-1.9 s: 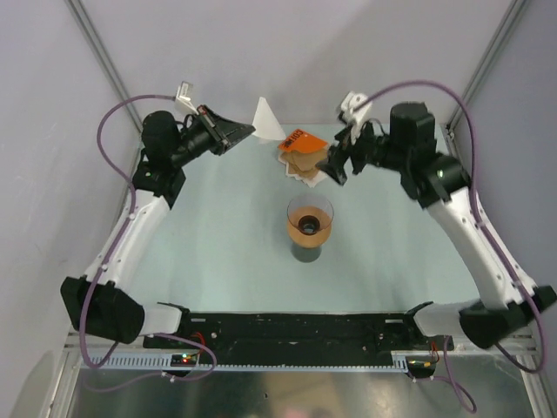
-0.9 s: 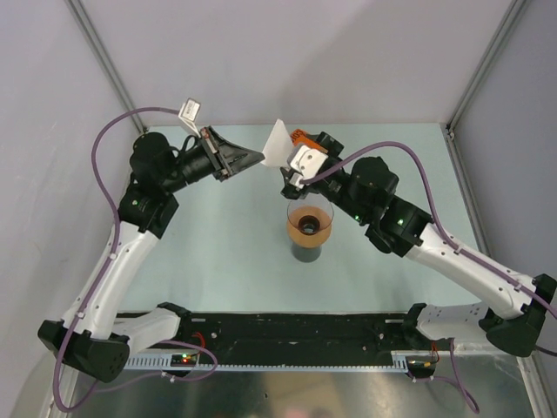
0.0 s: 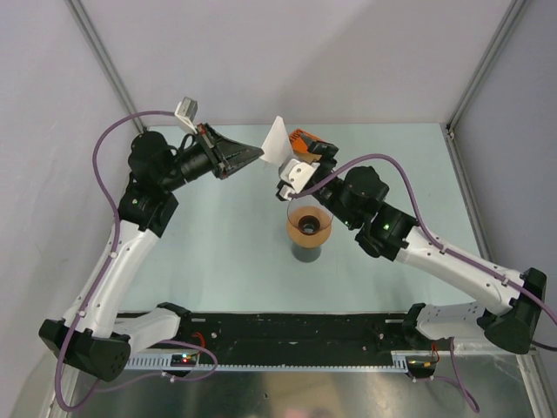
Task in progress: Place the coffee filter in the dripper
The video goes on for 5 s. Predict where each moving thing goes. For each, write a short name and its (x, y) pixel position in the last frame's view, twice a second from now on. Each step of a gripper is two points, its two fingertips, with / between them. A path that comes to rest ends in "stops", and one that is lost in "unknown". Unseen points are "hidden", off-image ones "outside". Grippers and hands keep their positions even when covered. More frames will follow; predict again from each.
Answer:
white paper coffee filter: (278, 145) (282, 139) (292, 154) (305, 158) (301, 159) (297, 159) (290, 159) (291, 158) (296, 160) (305, 160) (314, 196)
robot's left gripper: (262, 151)/(262, 151) (264, 151)/(264, 151) (250, 157)/(255, 144) (244, 161)/(264, 171) (265, 152)/(292, 163) (273, 149)/(286, 154) (281, 151)/(281, 151) (281, 150)/(281, 150) (287, 155)/(287, 155) (290, 160)/(291, 161) (239, 163)/(254, 191)
robot's right gripper: (280, 163)/(299, 135) (288, 140)/(293, 135) (298, 142)/(298, 142) (312, 141)/(312, 141) (309, 146)/(309, 146) (306, 148)/(306, 148) (293, 156)/(320, 143) (304, 153)/(323, 143) (306, 145)/(320, 138) (311, 144)/(311, 144) (327, 175)/(327, 175)

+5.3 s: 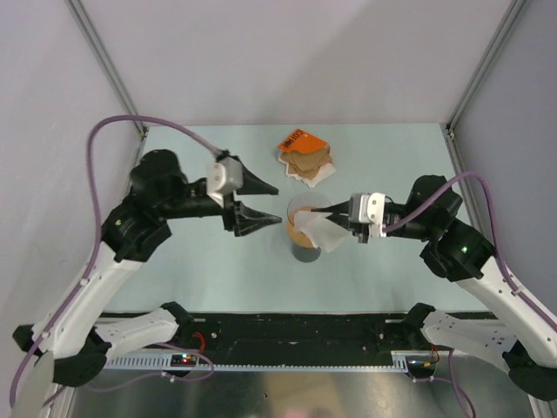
white paper coffee filter: (320, 230) (320, 241) (319, 238) (320, 238) (315, 227) (311, 219) (316, 214) (325, 209) (317, 214) (307, 213) (308, 213)
robot's left gripper: (279, 192)/(282, 219) (302, 224)/(301, 243) (303, 211)/(304, 240) (305, 227)/(305, 234) (298, 229)/(298, 229) (293, 211)/(293, 211) (276, 183)/(290, 226) (236, 176)/(260, 203) (234, 183)/(258, 202) (226, 188)/(251, 205) (218, 185)/(244, 200)
robot's right gripper: (311, 210)/(311, 210) (305, 224)/(305, 224) (303, 231)/(303, 231) (302, 228)/(302, 228) (308, 219)/(312, 198) (315, 217)/(320, 199) (327, 194)/(327, 194) (332, 188)/(332, 188) (326, 205)/(326, 205) (313, 199)/(326, 185) (316, 215)/(316, 214)

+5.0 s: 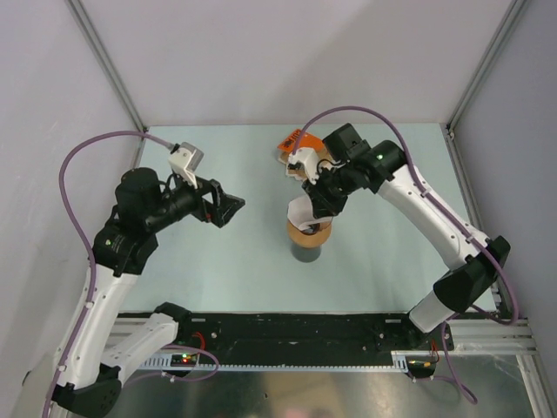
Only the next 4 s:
robot's left gripper: (218, 185)/(243, 200) (212, 188)/(238, 202) (210, 189)/(237, 202) (210, 188)/(236, 202) (212, 188)/(238, 201) (214, 186)/(240, 200) (215, 184)/(241, 198) (201, 158)/(231, 169) (190, 216)/(219, 222)
robot's right gripper: (315, 216)/(315, 215) (304, 218)/(304, 217) (305, 229)/(306, 227) (304, 230)/(306, 222) (301, 225)/(304, 215) (308, 223)/(311, 213) (313, 221)/(317, 207) (347, 178)/(368, 154) (376, 214)/(400, 209)

